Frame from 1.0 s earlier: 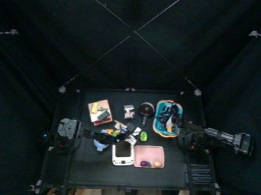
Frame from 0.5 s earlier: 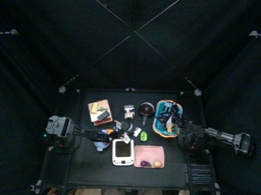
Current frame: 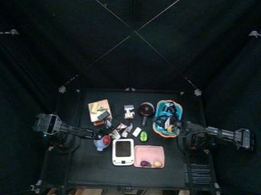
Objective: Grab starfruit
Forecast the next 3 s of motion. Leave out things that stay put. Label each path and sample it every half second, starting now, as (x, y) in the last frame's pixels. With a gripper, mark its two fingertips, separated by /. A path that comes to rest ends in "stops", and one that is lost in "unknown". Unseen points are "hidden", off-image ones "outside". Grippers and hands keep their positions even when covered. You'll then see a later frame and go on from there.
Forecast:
left gripper: (124, 129)/(116, 120) (117, 126)/(108, 116) (114, 126)/(106, 115) stops
right gripper: (154, 121)/(160, 111) (153, 133)/(156, 122) (149, 141)/(151, 129) (143, 143)/(147, 132) (138, 140)/(147, 132) (137, 134)/(146, 129) (137, 133)/(146, 128)

